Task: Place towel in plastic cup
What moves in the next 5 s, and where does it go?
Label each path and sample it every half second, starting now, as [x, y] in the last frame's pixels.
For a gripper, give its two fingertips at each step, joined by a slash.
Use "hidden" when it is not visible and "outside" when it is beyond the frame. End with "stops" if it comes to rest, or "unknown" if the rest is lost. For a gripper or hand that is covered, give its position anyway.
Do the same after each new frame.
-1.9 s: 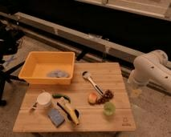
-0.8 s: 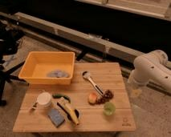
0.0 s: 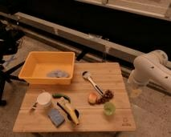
robot's right gripper: [131, 96]/[127, 80] [131, 96]/[127, 80] [123, 93]/[118, 77] [103, 89]/[96, 75] [85, 86]/[75, 73] [69, 83]/[54, 72] [68, 82]/[54, 71] [69, 79]/[55, 69] [69, 70]/[56, 63] [67, 71]/[54, 66] [65, 73]/[52, 69]

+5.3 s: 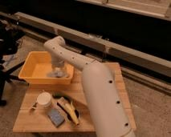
grey towel: [58, 74] [58, 74] [58, 75] [58, 75] [57, 73] [57, 69] [59, 65] [69, 66] [77, 74] [87, 83] [97, 92]
robot's right gripper: [64, 74]/[52, 71] [63, 76]/[50, 74] [62, 78]/[50, 76] [60, 79]/[52, 78] [56, 77]/[55, 77] [55, 72]/[54, 72] [58, 66]/[57, 65] [69, 68]/[68, 67] [76, 76]/[75, 75] [86, 86]/[85, 85] [96, 93]/[95, 92]

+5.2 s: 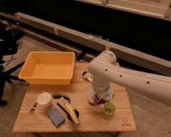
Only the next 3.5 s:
grey towel: [100, 96] [104, 99] [107, 103] [111, 106] [112, 106] stops
robot's right gripper: [98, 96]/[97, 95] [103, 102]/[102, 101] [106, 103]/[105, 102] [108, 106]/[107, 105] [112, 112]/[104, 101] [114, 114]/[103, 97] [113, 114]/[102, 96] [114, 107]/[102, 90]

